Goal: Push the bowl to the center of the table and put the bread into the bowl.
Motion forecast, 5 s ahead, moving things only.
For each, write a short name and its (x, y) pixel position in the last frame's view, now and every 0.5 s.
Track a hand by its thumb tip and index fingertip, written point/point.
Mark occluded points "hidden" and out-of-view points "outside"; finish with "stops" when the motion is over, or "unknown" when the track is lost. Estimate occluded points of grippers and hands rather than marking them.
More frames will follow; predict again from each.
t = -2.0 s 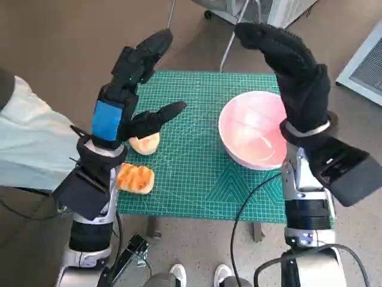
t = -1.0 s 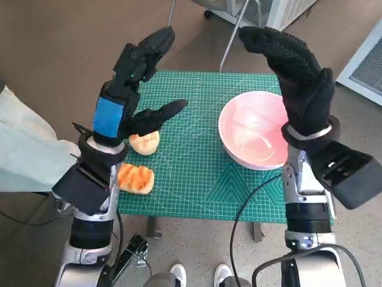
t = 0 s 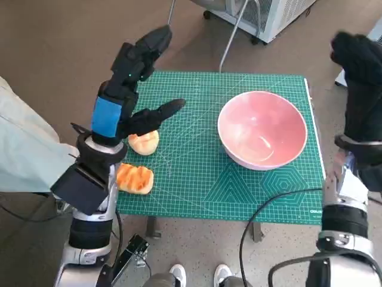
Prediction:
pink bowl: (262, 130) (262, 130) (259, 130) (248, 130) (233, 131) (225, 131) (218, 132) stops
left robot hand: (184, 102)/(169, 27) (183, 102)/(168, 28) (182, 102)/(167, 28) (180, 104)/(164, 32) (175, 108)/(158, 39) (168, 113)/(150, 45) (159, 117)/(141, 54) (134, 123)/(118, 59) (125, 145)/(123, 87) (119, 171)/(134, 119) (114, 197)/(146, 152)
right robot hand: (381, 73)/(337, 35) (381, 88)/(339, 66) (360, 100)/(324, 87) (334, 103)/(305, 95) (316, 101)/(290, 95) (313, 94)/(284, 87) (312, 85)/(282, 76) (327, 63)/(297, 52) (328, 62)/(281, 44) (324, 66)/(258, 39) (321, 71)/(235, 35)

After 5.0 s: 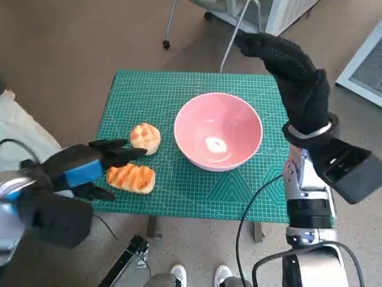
long ridged bread: (130, 178) (130, 178) (130, 178) (130, 174) (130, 158) (140, 139) (187, 105) (214, 98) (219, 115) (220, 136) (220, 133)
left robot hand: (114, 197)/(146, 152) (116, 196)/(148, 156) (118, 196)/(151, 161) (121, 192)/(153, 161) (128, 177)/(156, 145) (143, 158)/(168, 126) (187, 126)/(217, 91) (211, 117)/(241, 85) (214, 125)/(241, 96) (212, 135)/(237, 103) (198, 120)/(232, 76)
right robot hand: (321, 71)/(235, 35) (323, 73)/(237, 38) (325, 75)/(238, 41) (326, 77)/(239, 44) (325, 77)/(238, 45) (325, 77)/(238, 46) (326, 79)/(240, 47) (331, 81)/(244, 47) (334, 82)/(248, 48) stops

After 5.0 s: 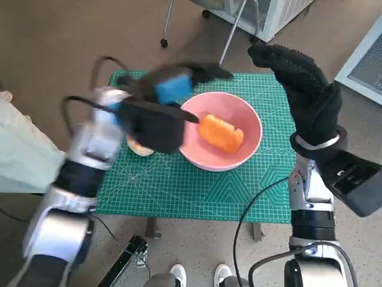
long ridged bread: (220, 133) (212, 148) stops
round bread bun: (144, 139) (144, 139) (144, 139) (144, 139) (144, 139) (144, 139) (144, 139) (138, 135) (130, 99) (173, 68) (212, 96)
left robot hand: (198, 120)/(232, 76) (148, 113)/(177, 61) (138, 127)/(164, 81) (130, 140)/(154, 100) (136, 150)/(158, 113) (145, 153)/(165, 121) (150, 152)/(167, 132) (144, 148)/(156, 130) (131, 115)/(149, 94) (177, 85)/(193, 63) (215, 111)/(234, 94)

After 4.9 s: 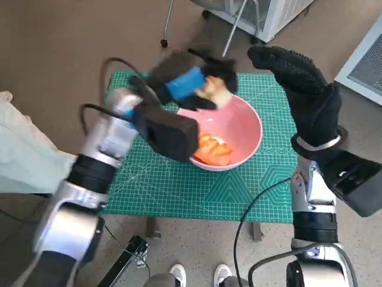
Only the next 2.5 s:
round bread bun: (212, 91) (210, 113) (219, 121) (224, 127) stops
left robot hand: (216, 107)/(234, 90) (212, 126)/(232, 111) (209, 130)/(239, 101) (210, 113)/(231, 68) (203, 100)/(208, 46) (191, 95)/(182, 36)
right robot hand: (334, 84)/(249, 51) (335, 87)/(250, 52) (337, 87)/(253, 51) (338, 80)/(253, 44) (337, 74)/(253, 35) (334, 68)/(254, 28)

